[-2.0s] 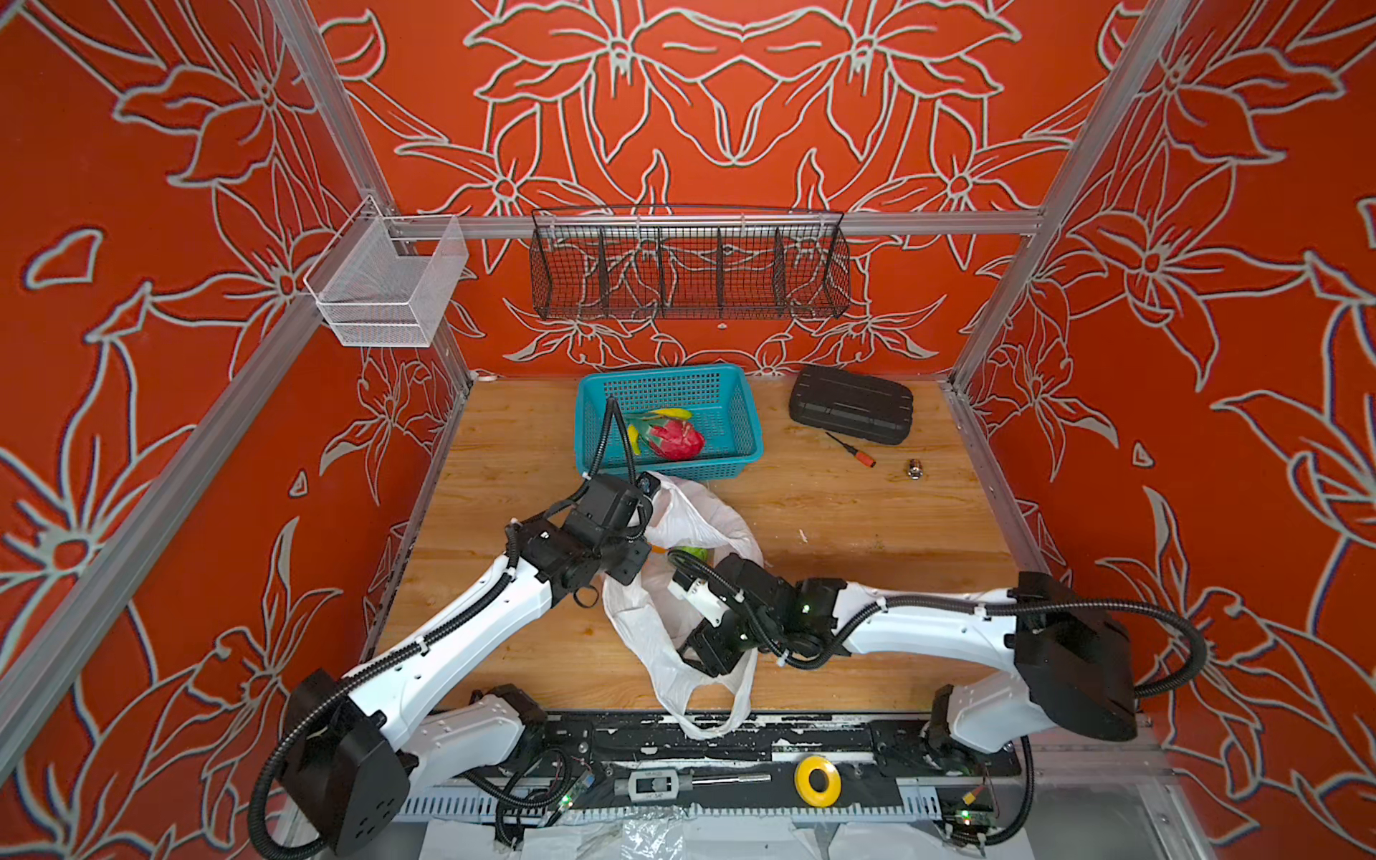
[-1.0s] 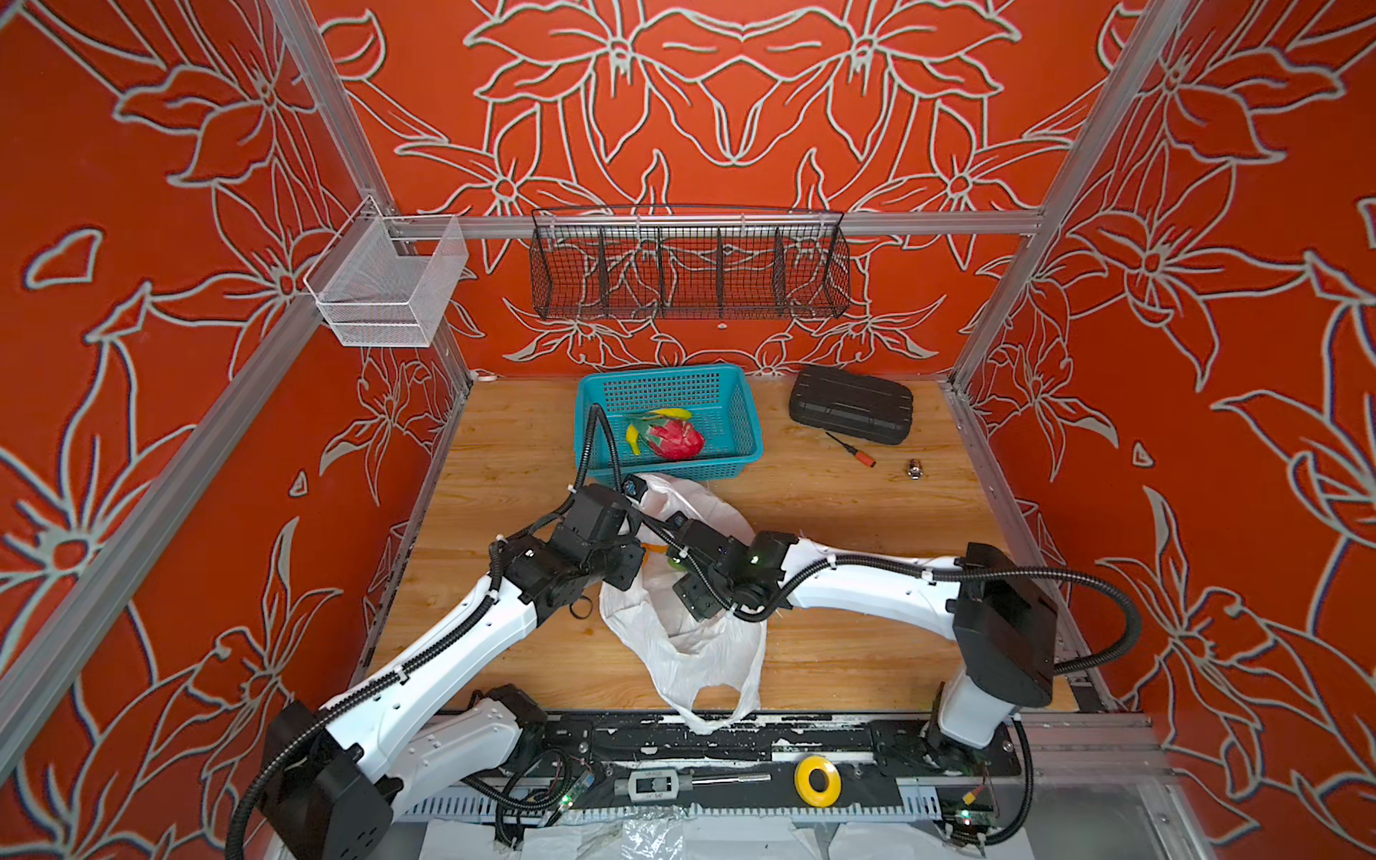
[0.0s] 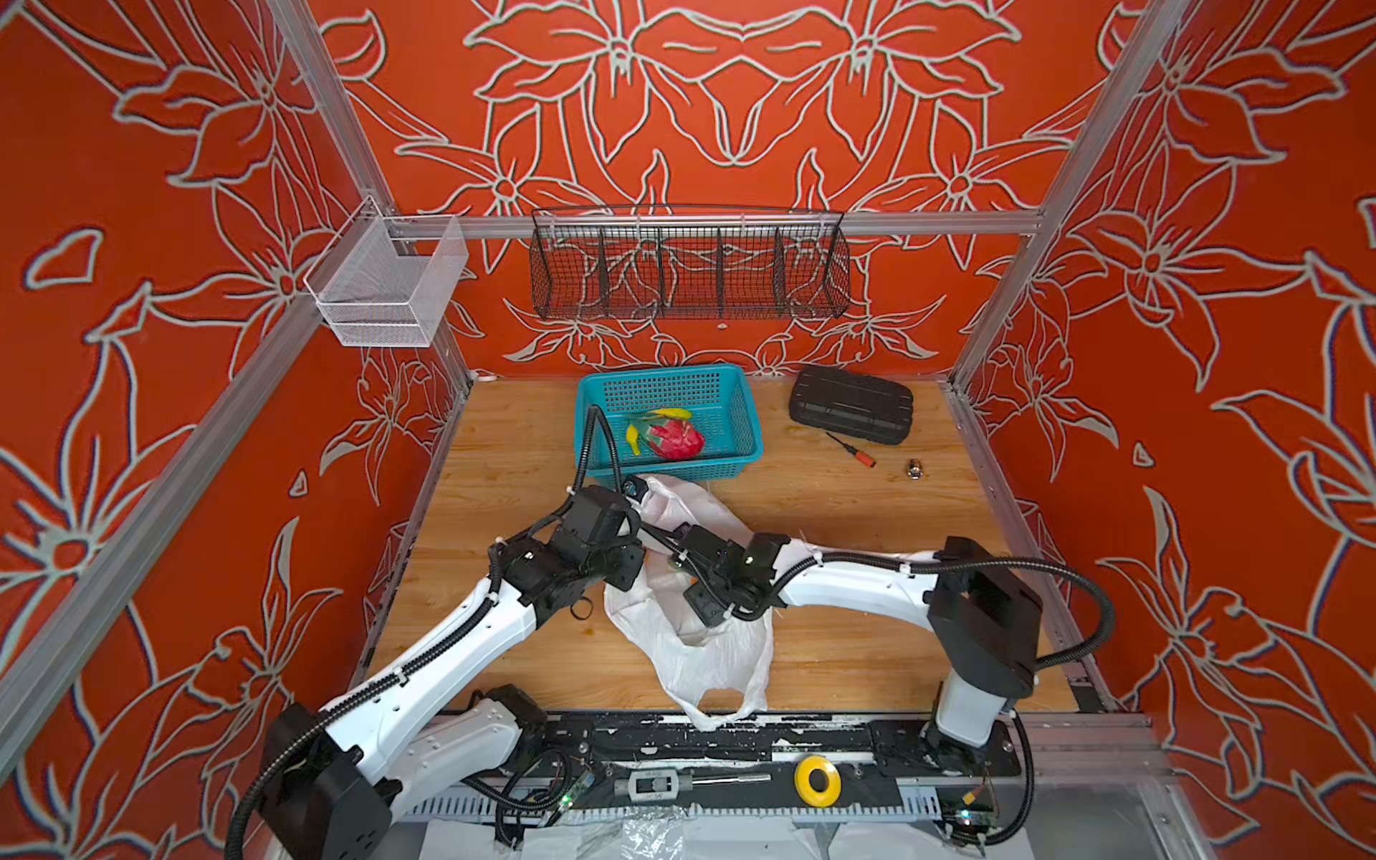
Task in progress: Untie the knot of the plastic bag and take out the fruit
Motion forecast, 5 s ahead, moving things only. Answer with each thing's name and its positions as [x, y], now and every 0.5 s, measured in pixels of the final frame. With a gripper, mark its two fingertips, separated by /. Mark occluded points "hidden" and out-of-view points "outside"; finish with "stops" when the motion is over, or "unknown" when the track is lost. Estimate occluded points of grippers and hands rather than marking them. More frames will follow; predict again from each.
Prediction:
orange fruit: hidden hidden [697, 542] [704, 524] [712, 505] [725, 467] [720, 473] [687, 447] [654, 421] hidden hidden
left gripper: [643, 542]/[647, 546] [642, 550]/[646, 556] [641, 559]/[645, 565] [641, 531]/[662, 558] [641, 503]/[679, 550] [697, 471]/[725, 516] [720, 458]/[731, 497] [688, 435]/[700, 468] [656, 411]/[668, 439] [643, 414]/[651, 439] [640, 430]/[642, 454]
right gripper: [682, 587]/[707, 621] [684, 568]/[708, 597] [686, 548]/[709, 572] [693, 532]/[719, 556] [701, 516]/[729, 540] [714, 477]/[742, 501] [720, 475]/[742, 503] [705, 501]/[732, 528] [690, 527]/[722, 553] [699, 566]/[726, 588] [722, 604]/[737, 621]

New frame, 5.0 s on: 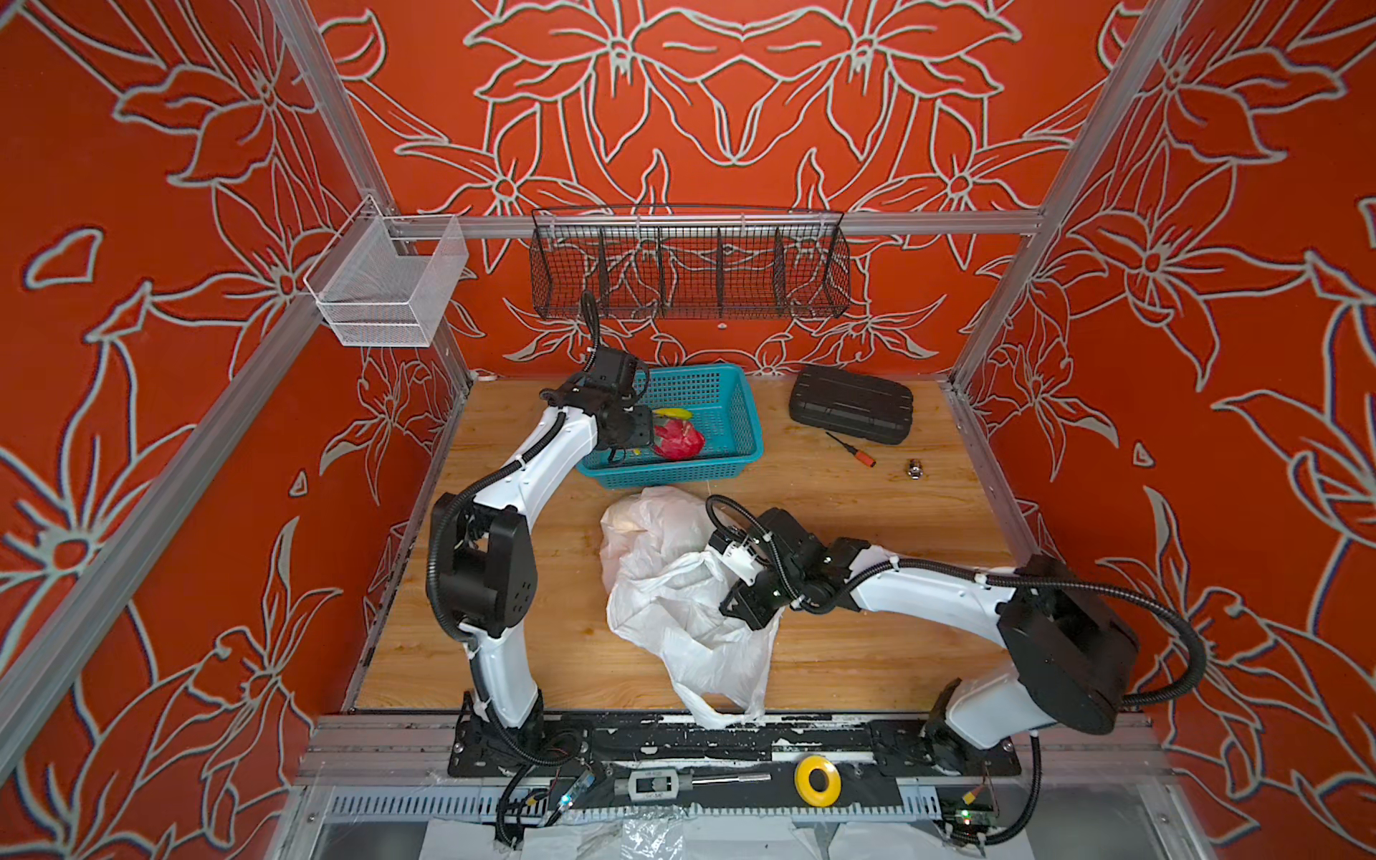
left gripper: [639, 430]/[641, 454] [618, 446]/[636, 455] [616, 453]/[647, 456] [635, 456]/[664, 480] [655, 459]/[680, 509] [671, 492]/[682, 528] [664, 503]/[668, 517] [656, 491]/[660, 498] stops
right gripper: [722, 604]/[737, 621] [722, 598]/[739, 617] [722, 592]/[741, 611] [717, 552]/[735, 573] [711, 507]/[727, 529] [704, 487]/[720, 508] [699, 525]/[727, 557] [687, 566]/[715, 602] [671, 572]/[691, 606] [674, 557]/[691, 590] [679, 547]/[694, 579]

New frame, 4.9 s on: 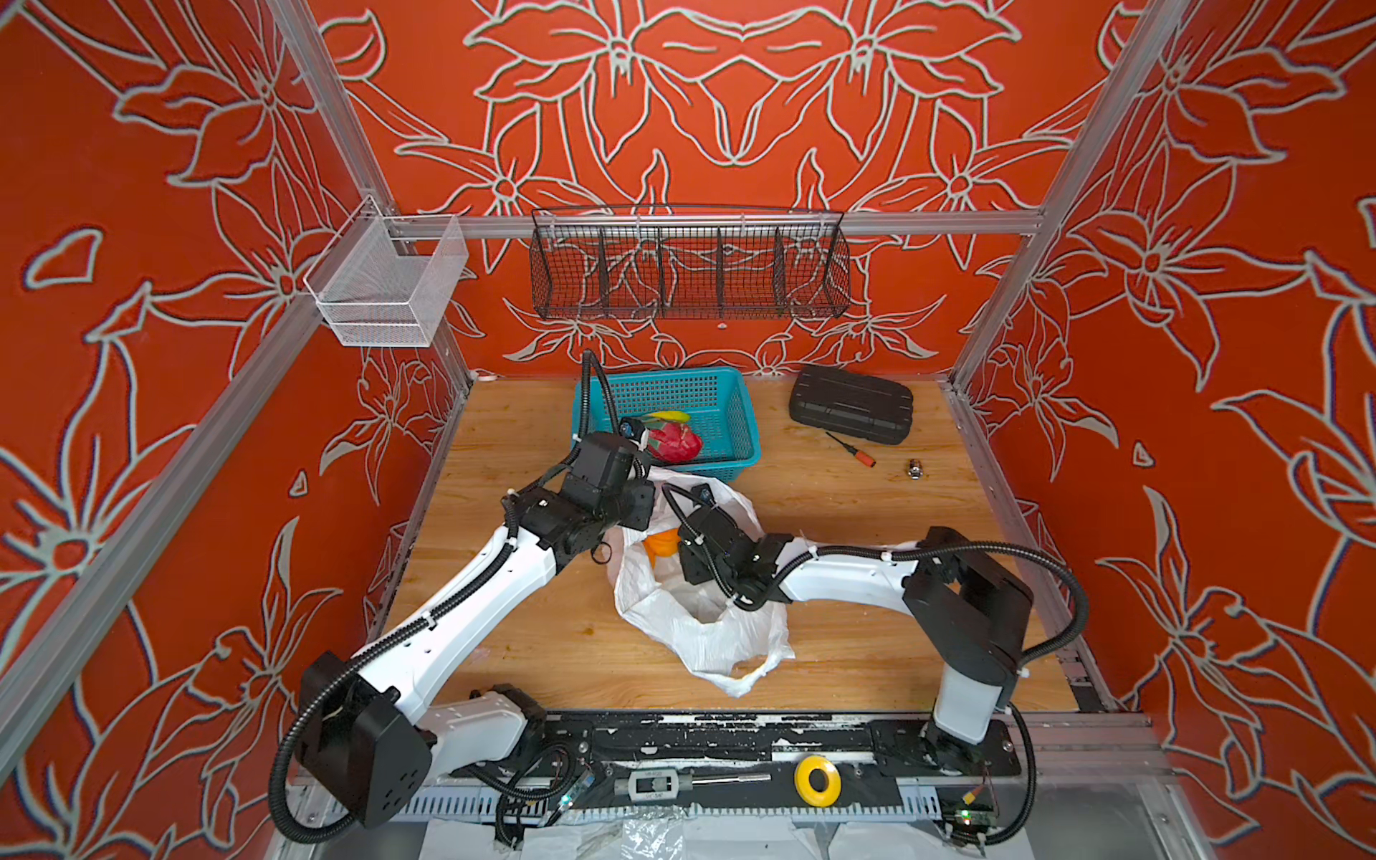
round green fruit: hidden [690, 550] [698, 544] [721, 517] [745, 489] [770, 460] [743, 443] [672, 425] [619, 432] hidden hidden
left gripper: [649, 490]/[654, 497] [649, 490]/[654, 497] [651, 489]/[658, 500] [686, 474]/[694, 495] [729, 456]/[737, 489] [772, 439]/[780, 482] [747, 422]/[755, 463] [670, 407]/[686, 443] [613, 424]/[632, 450] [608, 436]/[619, 458] [615, 417]/[623, 436]
right gripper: [679, 548]/[694, 580] [678, 543]/[694, 575] [687, 538]/[711, 570] [714, 507]/[735, 541] [743, 472]/[759, 507] [772, 436]/[783, 473] [772, 444]/[785, 479] [726, 472]/[754, 504] [669, 530]/[700, 548] [684, 604]/[712, 611] [684, 572]/[720, 593]

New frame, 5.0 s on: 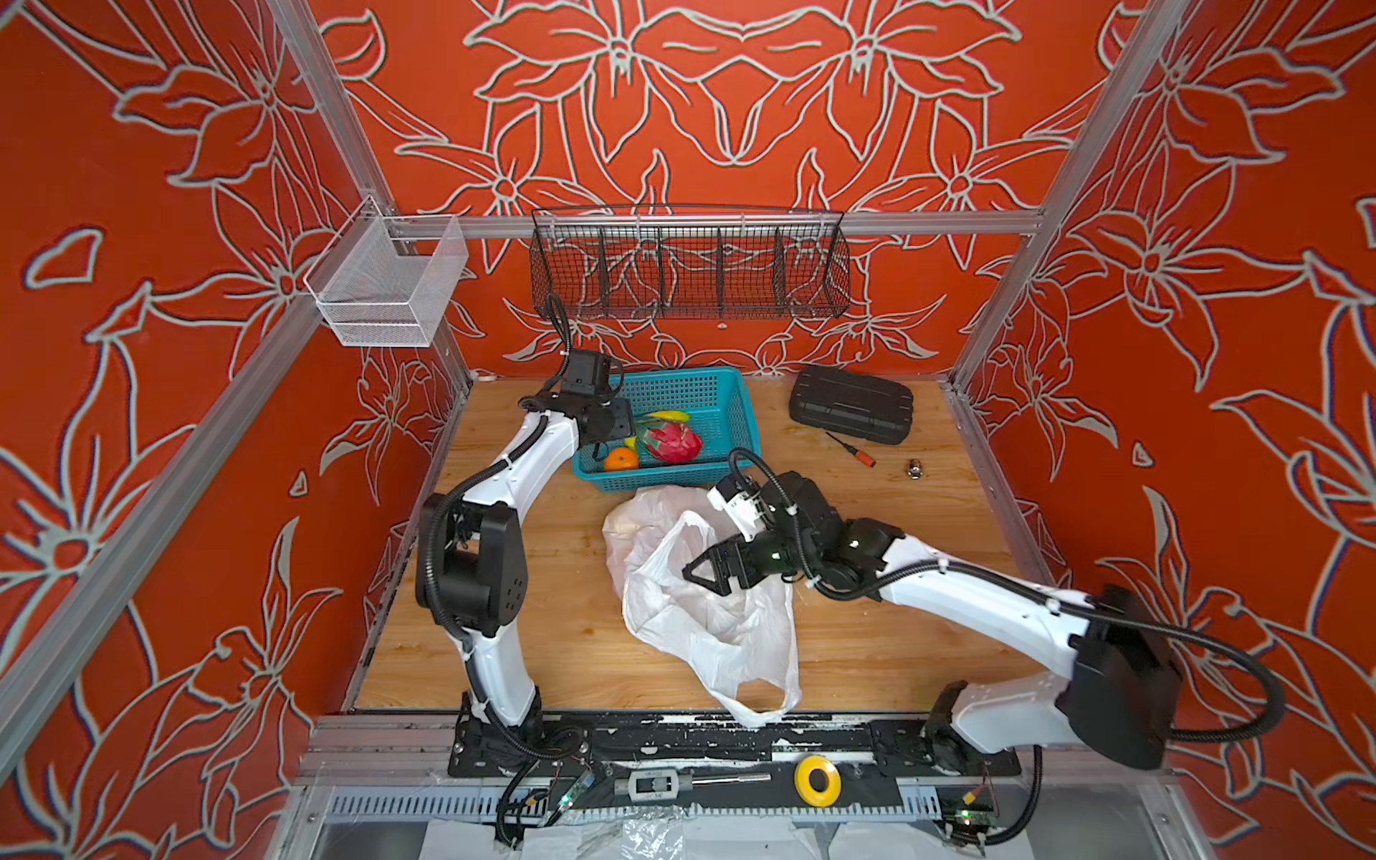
left gripper: [615, 417]/[623, 436] [611, 424]/[626, 430] [604, 428]/[630, 427] [616, 435]/[648, 442] [657, 447]/[687, 484] [700, 519]/[710, 564] [725, 570]/[721, 604] [735, 566]/[731, 588] [725, 550]/[724, 565] [710, 530]/[712, 540] [697, 519]/[701, 525]
right gripper: [684, 572]/[720, 593] [701, 548]/[742, 583] [706, 548]/[749, 584] [717, 551]/[758, 588] [736, 558]/[771, 597] [750, 561]/[781, 601] [757, 560]/[786, 601] [760, 557]/[789, 600] [739, 585]/[768, 624] [711, 620]/[742, 655] [688, 636]/[720, 668]

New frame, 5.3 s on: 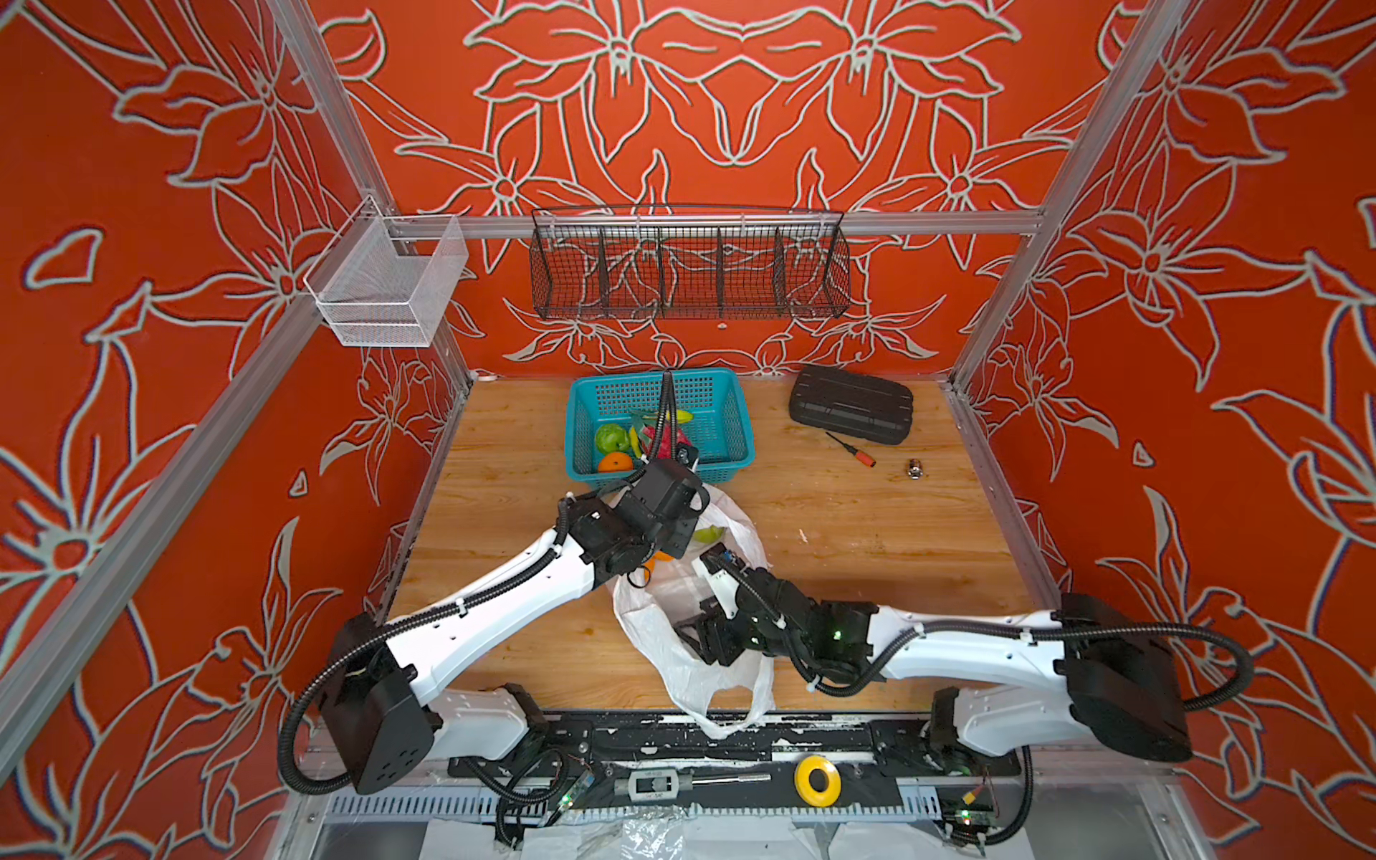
orange fruit: [658, 555] [660, 551] [658, 550] hidden hidden hidden [689, 536] [713, 537] [741, 502] [752, 489] [749, 494]
left gripper: [690, 520]/[694, 527] [679, 515]/[684, 521] [674, 510]/[678, 517] [673, 508]/[677, 514] [673, 507]/[677, 513] [673, 506]/[677, 512] [674, 504]/[678, 511] [682, 498]/[686, 506] [704, 487]/[719, 524] [738, 477]/[753, 528] [757, 473]/[764, 519]
right gripper: [677, 628]/[709, 660] [659, 572]/[674, 606] [652, 551]/[663, 580] [646, 547]/[661, 571] [655, 541]/[664, 567] [670, 533]/[671, 563] [686, 529]/[686, 564] [706, 531]/[724, 569] [734, 494]/[758, 530] [751, 474]/[769, 509] [754, 475]/[767, 511]

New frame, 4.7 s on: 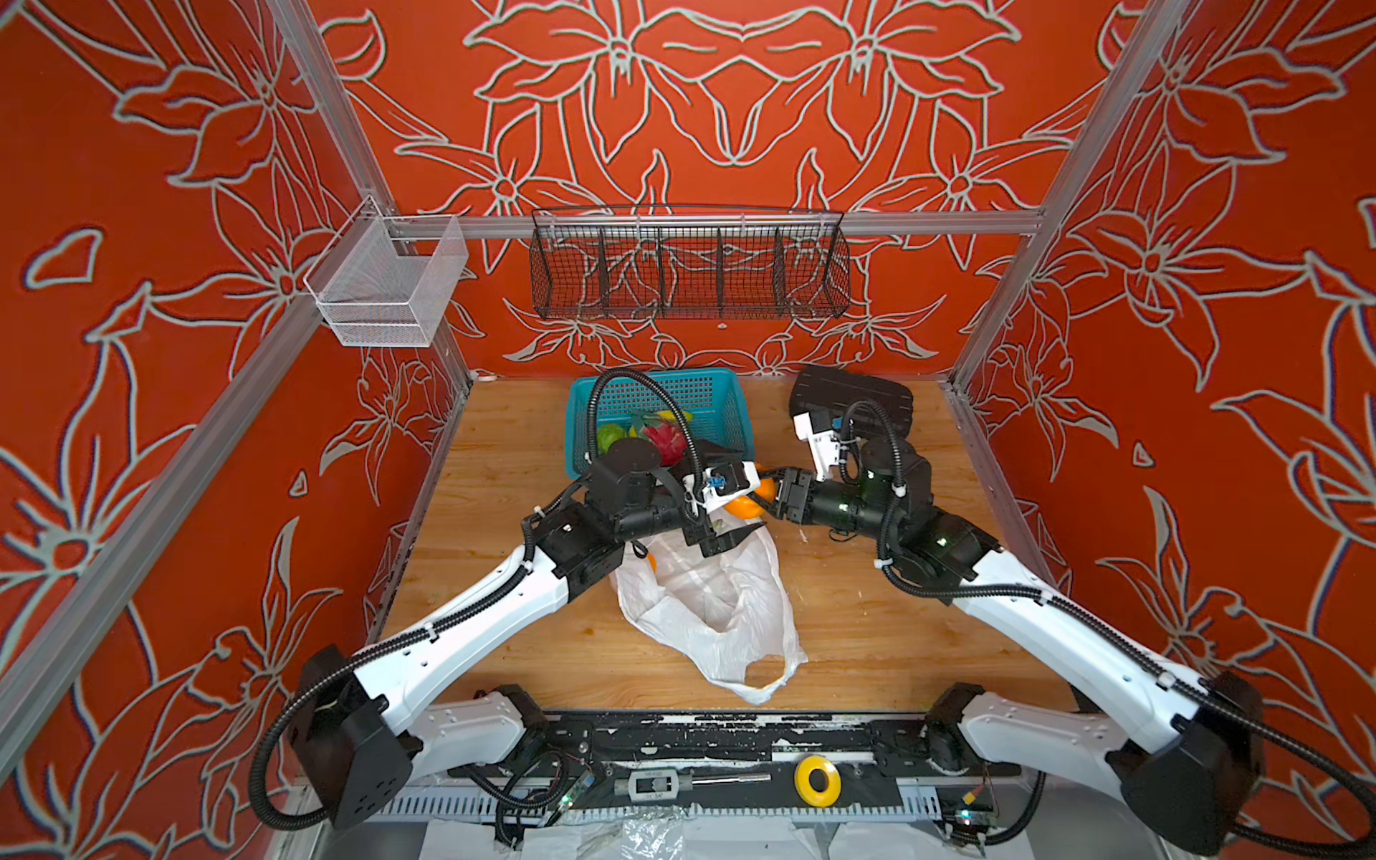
orange fruit: [750, 494] [748, 494] [723, 449] [678, 412] hidden hidden hidden hidden hidden hidden [714, 462]
left gripper: [755, 473]/[765, 522] [759, 473]/[763, 516] [731, 423]/[741, 467] [679, 392]/[695, 429] [665, 404]/[678, 433] [687, 412]/[694, 438] [709, 425]/[708, 450] [727, 441]/[716, 464] [734, 467]/[722, 498] [741, 494]/[727, 532] [748, 520]/[733, 565]
right gripper: [753, 475]/[765, 510] [754, 475]/[767, 512] [753, 474]/[780, 515] [707, 476]/[739, 508] [681, 507]/[712, 528] [700, 566]/[729, 582] [715, 565]/[744, 586] [731, 555]/[761, 583] [744, 551]/[771, 583] [757, 548]/[781, 583] [770, 544]/[791, 583]

